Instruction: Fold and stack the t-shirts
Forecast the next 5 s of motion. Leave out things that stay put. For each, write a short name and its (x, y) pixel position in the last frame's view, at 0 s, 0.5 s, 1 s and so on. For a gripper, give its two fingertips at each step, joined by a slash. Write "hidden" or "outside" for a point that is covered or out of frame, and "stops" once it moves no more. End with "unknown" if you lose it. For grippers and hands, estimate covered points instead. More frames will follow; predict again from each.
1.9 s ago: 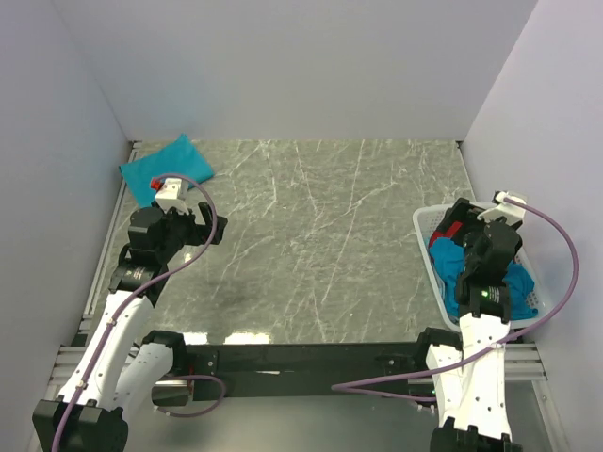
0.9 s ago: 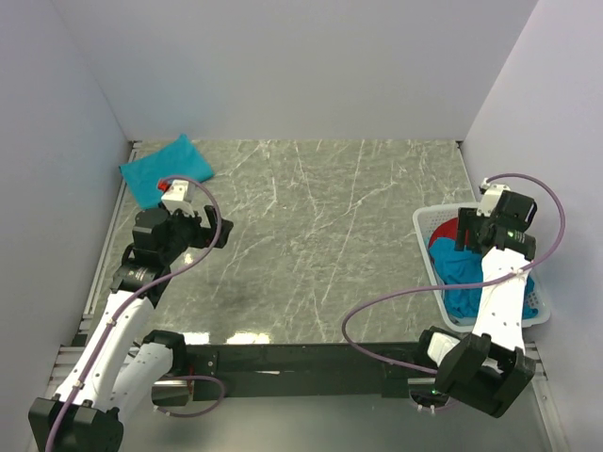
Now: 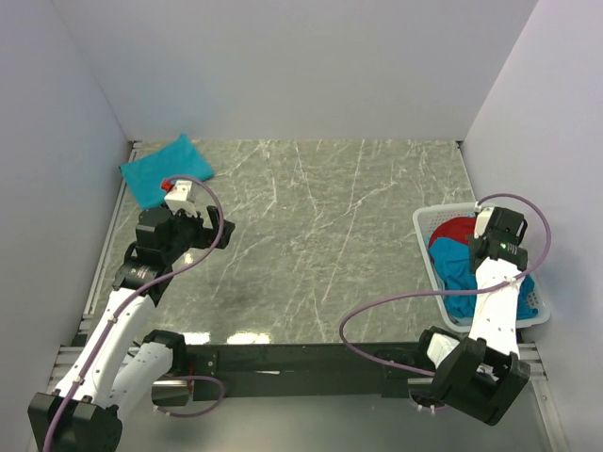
blue t-shirt: (479, 279) (432, 221) (382, 195) (331, 292) (332, 299) (332, 299) (332, 299) (330, 298) (324, 295) (320, 292) (308, 283)
robot's left gripper: (204, 221)/(233, 225) (203, 220)/(233, 224) (196, 220)/(227, 222) (190, 215)/(222, 218) (256, 246)/(272, 270) (306, 305)/(308, 338) (331, 314)/(334, 335) (331, 318)/(331, 318) (291, 248)/(291, 248) (273, 241)/(273, 241) (266, 234)/(266, 234)
robot's right gripper: (484, 272)/(484, 272) (487, 205)/(487, 205) (444, 124)/(444, 124) (370, 199)/(384, 192) (364, 291)/(364, 270) (365, 290)/(365, 268) (367, 292)/(367, 269) (369, 297)/(368, 274) (358, 322)/(348, 301) (363, 341)/(352, 324) (358, 326)/(358, 326)

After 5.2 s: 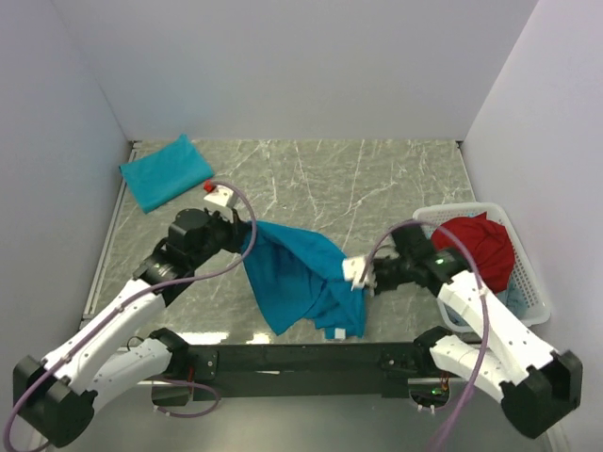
blue t-shirt: (302, 278) (293, 253) (285, 242) (277, 231) (277, 232) (291, 243) stops
robot's left gripper: (251, 225)/(251, 225) (214, 204)/(214, 204) (175, 185)/(175, 185) (176, 173)/(176, 173) (155, 169)/(155, 169) (207, 185)/(226, 177) (204, 176)/(230, 175) (247, 258)/(260, 284) (244, 274)/(252, 300) (242, 280)/(249, 302) (242, 283)/(242, 284)
robot's right gripper: (360, 282)/(360, 282) (370, 232)/(370, 232) (370, 197)/(370, 197) (367, 184)/(367, 184) (369, 181)/(369, 181) (356, 168)/(371, 163) (359, 212)/(365, 196) (357, 294)/(354, 273) (354, 291)/(352, 273) (354, 294)/(352, 283) (355, 289)/(355, 289)

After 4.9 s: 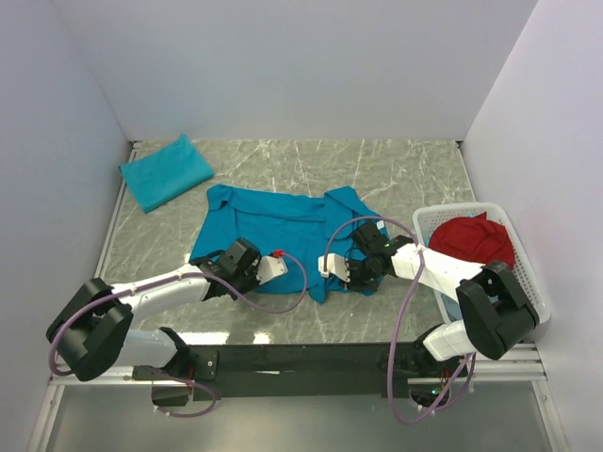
blue t-shirt: (287, 245) (286, 220) (286, 182) (300, 231) (300, 260) (300, 260) (300, 260) (299, 261) (299, 262) (297, 265) (296, 266)
robot's left gripper: (242, 280)/(244, 287) (231, 261)/(231, 261) (189, 126)/(189, 126) (233, 252)/(235, 256) (221, 227)/(240, 247) (215, 226)/(242, 239) (202, 227)/(233, 238) stops
robot's right gripper: (355, 290)/(355, 289) (354, 252)/(354, 252) (374, 117)/(374, 117) (388, 253)/(388, 253) (384, 263)/(388, 251) (356, 190)/(364, 186) (358, 184)/(367, 180) (359, 192)/(360, 192) (340, 193)/(340, 193) (333, 215)/(340, 208) (333, 223)/(342, 220)

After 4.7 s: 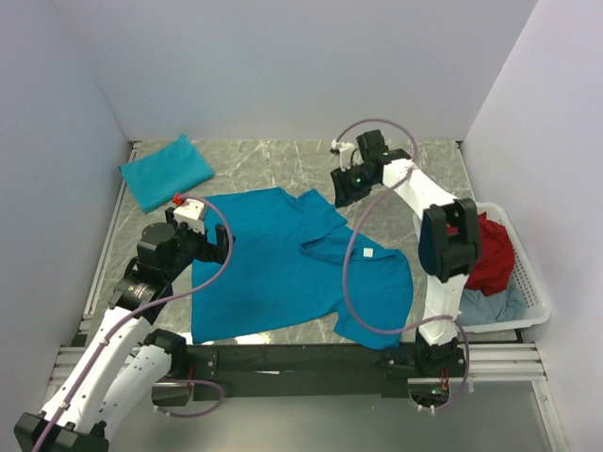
robot's right gripper: (335, 207)/(343, 202) (332, 223)/(341, 221) (343, 206)/(343, 206) (356, 150)/(356, 150) (361, 154)/(373, 147) (357, 179)/(363, 175) (361, 192)/(363, 190) (364, 213)/(365, 212) (364, 206)/(371, 203) (358, 171)/(371, 168) (360, 165)/(369, 161)

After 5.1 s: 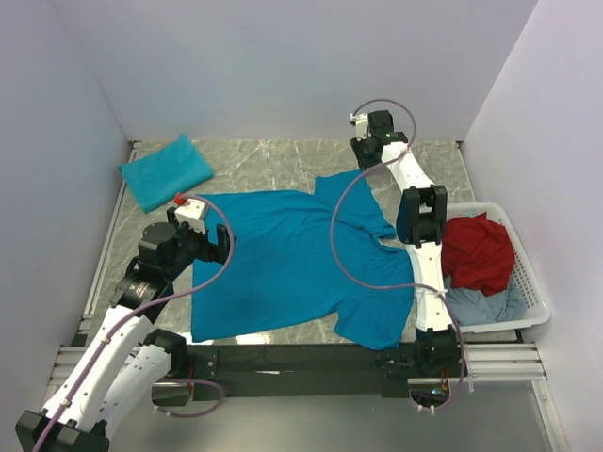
robot's right gripper: (359, 167)/(367, 163) (352, 173)/(359, 169) (351, 175)/(356, 172) (357, 176)/(357, 176) (367, 167)/(367, 167) (366, 157)/(366, 157) (358, 192)/(358, 192) (346, 193)/(346, 193) (347, 200)/(351, 198) stops

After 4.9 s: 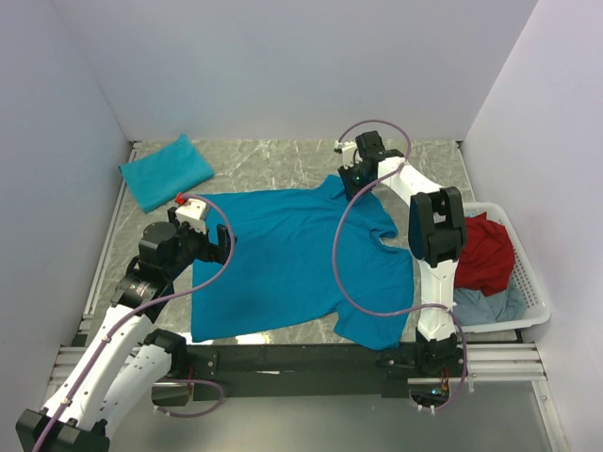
blue t-shirt: (300, 260) (300, 260) (300, 260) (300, 260) (300, 260) (300, 260) (301, 216) (303, 171) (311, 179) (306, 231) (287, 248)
robot's left gripper: (205, 226)/(236, 237) (204, 226)/(234, 234) (193, 195)/(209, 189) (186, 198)/(198, 194) (189, 199)/(198, 197) (197, 195)/(198, 195) (193, 188)/(193, 188) (126, 105)/(126, 105) (54, 110)/(54, 110) (113, 145)/(113, 145) (166, 200)/(166, 200)
robot's right gripper: (348, 199)/(351, 198) (354, 192)/(354, 192) (364, 175)/(364, 175) (363, 179)/(363, 179) (363, 179)/(363, 179) (365, 179)/(365, 179) (368, 174)/(368, 174) (418, 84)/(418, 84) (561, 82)/(561, 82) (463, 62)/(463, 62) (355, 151)/(355, 151)

